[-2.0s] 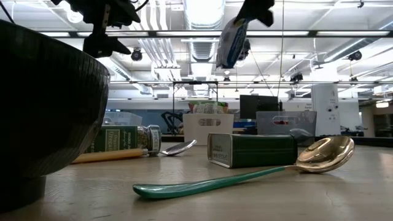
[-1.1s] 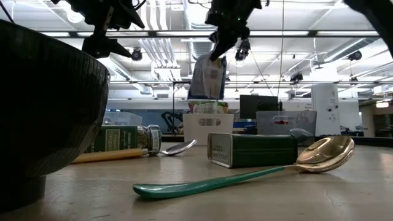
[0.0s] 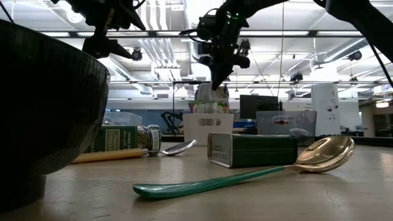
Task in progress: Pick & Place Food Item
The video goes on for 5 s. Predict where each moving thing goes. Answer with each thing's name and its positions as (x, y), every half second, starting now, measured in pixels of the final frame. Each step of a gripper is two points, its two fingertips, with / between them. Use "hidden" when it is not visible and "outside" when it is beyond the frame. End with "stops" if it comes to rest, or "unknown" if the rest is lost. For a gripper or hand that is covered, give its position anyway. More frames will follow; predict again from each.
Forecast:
blue and white snack bag: (211, 103) (206, 106) (204, 106) (203, 114) (201, 110) (203, 115) stops
robot's left gripper: (132, 58)/(144, 30) (132, 58)/(144, 30) (132, 58)/(144, 30) (132, 58)/(144, 30) (132, 58)/(144, 30) (132, 58)/(144, 30) (132, 58)/(144, 30) (132, 58)/(144, 30) (127, 61)/(140, 35) (111, 77)/(124, 55) (123, 84)/(126, 73)
robot's right gripper: (214, 88)/(214, 88) (207, 91)/(207, 91) (204, 90)/(204, 90) (204, 100)/(204, 100) (196, 88)/(196, 88) (206, 105)/(206, 105) (209, 105)/(209, 105) (212, 105)/(211, 106) (213, 95)/(213, 99) (219, 70)/(220, 76) (235, 42)/(236, 52)

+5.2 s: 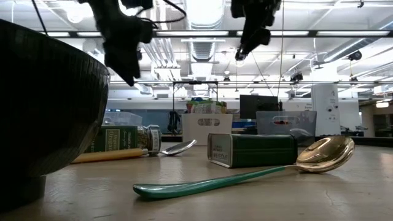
robot's left gripper: (134, 86)/(139, 78) (146, 111)/(145, 106) (148, 134)/(144, 131) (149, 147)/(145, 143) (148, 148)/(145, 144) (138, 147)/(136, 141) (133, 146)/(128, 140) (132, 144)/(128, 138) (129, 127)/(127, 120) (133, 121)/(135, 115) (125, 131)/(116, 127)
robot's right gripper: (242, 42)/(244, 53) (259, 20)/(261, 36) (272, 9)/(273, 28) outside/(278, 20) stops

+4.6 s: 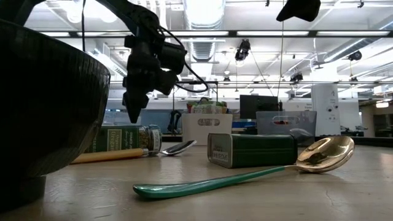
brown snack packet: hidden hidden hidden hidden hidden hidden hidden (181, 23) (189, 11) (194, 4) (196, 4)
robot's left gripper: (132, 121)/(134, 115) (121, 135)/(112, 131) (119, 141)/(105, 138) (117, 149)/(93, 146) (113, 152)/(107, 151) (120, 144)/(120, 144) (133, 110)/(133, 110) (173, 36)/(173, 36) (186, 12)/(186, 12) (190, 4)/(190, 4) outside
robot's right gripper: outside/(278, 20) outside/(278, 19) outside/(279, 19) outside/(279, 19) outside/(279, 20) outside/(279, 19) outside/(261, 4) outside outside outside/(204, 4) outside

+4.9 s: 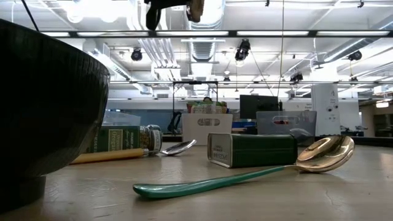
brown snack packet: (196, 4) (196, 3) (197, 2) (204, 1) (204, 2) (203, 4) (200, 8) (194, 11) (179, 22) (151, 49) (124, 78)
robot's left gripper: (191, 1)/(191, 1) outside outside outside outside (189, 6)/outside outside (183, 0)/(183, 0) (175, 12)/(175, 12) (143, 48)/(143, 48) (119, 71)/(119, 71)
robot's right gripper: outside outside outside outside outside outside outside outside outside/(196, 0) outside/(219, 8) outside/(233, 8)

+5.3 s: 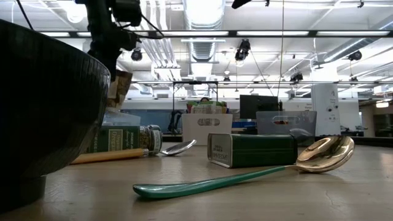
brown snack packet: (117, 90) (114, 98) (111, 105) (109, 111) (108, 113) stops
robot's left gripper: (112, 81)/(112, 81) (108, 93)/(108, 93) (107, 104)/(107, 104) (108, 104)/(108, 104) (105, 109)/(105, 109) (104, 110)/(105, 109) (107, 105)/(112, 102) (103, 92)/(109, 88) (111, 75)/(115, 65) (118, 58)/(117, 43) (111, 87)/(113, 72)
robot's right gripper: outside/(234, 7) outside/(234, 8) outside/(234, 8) outside/(234, 8) outside/(234, 8) outside/(234, 7) outside/(234, 7) outside/(234, 8) outside/(228, 19) (223, 22)/(239, 44) (225, 15)/(244, 37)

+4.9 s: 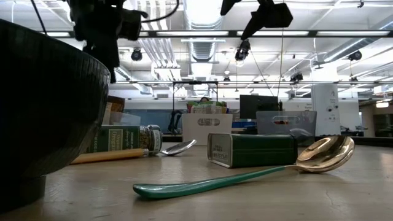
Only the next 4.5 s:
robot's left gripper: (113, 82)/(116, 67) (110, 108)/(115, 96) (117, 132)/(122, 128) (115, 146)/(117, 147) (106, 157)/(104, 161) (111, 138)/(110, 136) (174, 7)/outside outside outside outside
robot's right gripper: (224, 16)/(242, 39) (241, 3)/(257, 26) outside/(268, 5) outside/(273, 0) outside/(273, 1) outside/(274, 0) outside outside outside outside

